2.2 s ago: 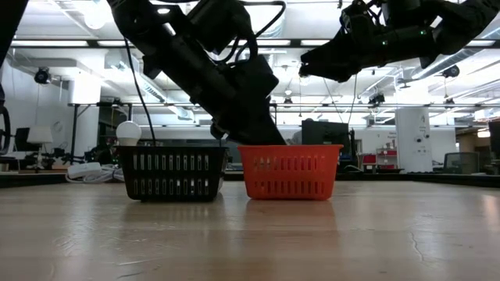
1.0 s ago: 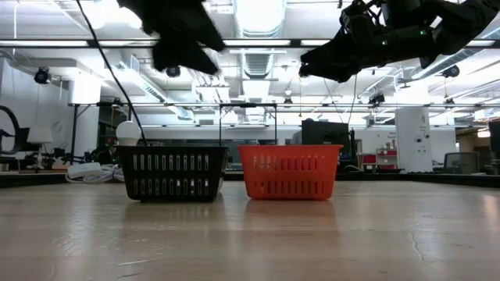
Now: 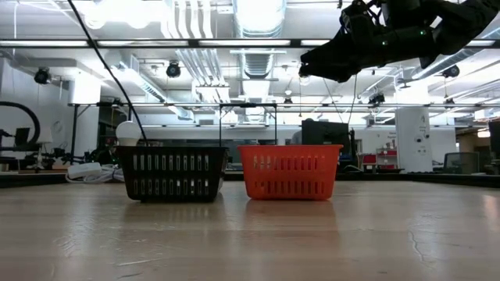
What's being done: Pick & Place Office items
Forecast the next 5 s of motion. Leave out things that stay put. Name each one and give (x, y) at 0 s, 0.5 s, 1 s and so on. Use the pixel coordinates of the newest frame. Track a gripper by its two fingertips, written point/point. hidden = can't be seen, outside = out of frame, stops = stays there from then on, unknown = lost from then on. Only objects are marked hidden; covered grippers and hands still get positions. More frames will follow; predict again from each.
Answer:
pink box: hidden hidden hidden hidden hidden hidden hidden hidden (127, 20) (219, 41) (262, 89)
robot's left gripper: outside outside outside outside outside outside outside outside (142, 29)/(145, 10) (228, 51)/(232, 35) (274, 104)/(277, 92)

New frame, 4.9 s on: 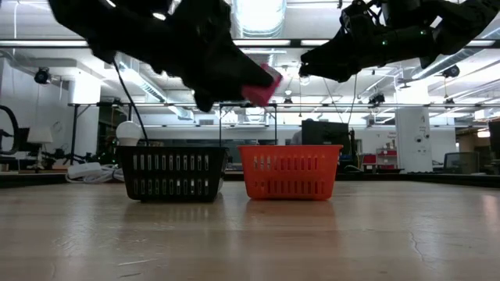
pink box: (262, 85) (265, 104) (267, 122) (270, 140) (275, 160) stops
robot's left gripper: (266, 92)/(270, 80) (286, 130)/(288, 120) (274, 150)/(277, 141) (274, 149)/(277, 139) (275, 150)/(279, 134) (262, 69)/(262, 38) (158, 29)/outside outside outside outside outside

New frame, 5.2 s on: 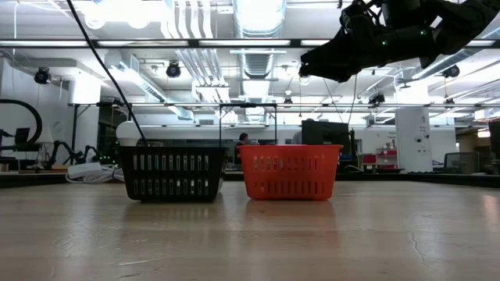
small gray item: hidden hidden hidden hidden hidden hidden (222, 41) (271, 85) (301, 119) (305, 136) (306, 144)
robot's left gripper: outside outside outside outside outside (136, 17)/outside (250, 38)/(254, 24) (289, 76)/(292, 65) (315, 117)/(322, 110) (312, 128)/(318, 123) (311, 140)/(317, 136)

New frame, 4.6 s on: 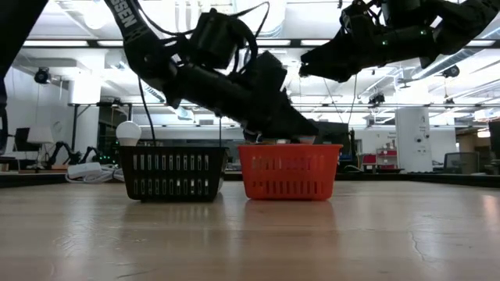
small gray item: (305, 140) (306, 145) (307, 151) hidden hidden hidden hidden hidden hidden hidden hidden
robot's left gripper: (312, 133)/(318, 129) (310, 141)/(316, 137) (310, 141)/(317, 136) (309, 142)/(318, 136) (302, 109)/(312, 99) (201, 83)/(211, 66) (66, 98)/(78, 73) outside outside outside outside

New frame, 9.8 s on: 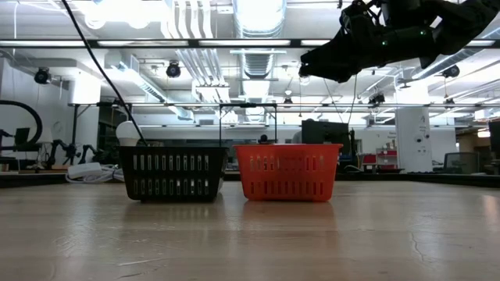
white block: hidden hidden (49, 21) (152, 34) (191, 8) (215, 36) (250, 104) (272, 132) (271, 140) stops
robot's left gripper: outside outside (74, 25)/outside (165, 38)/(165, 17) (196, 5)/outside (214, 27)/(209, 9) (250, 102)/(251, 95) (270, 128)/(275, 124) (270, 132)/(275, 128) (270, 134)/(276, 126) (273, 116)/(280, 103)

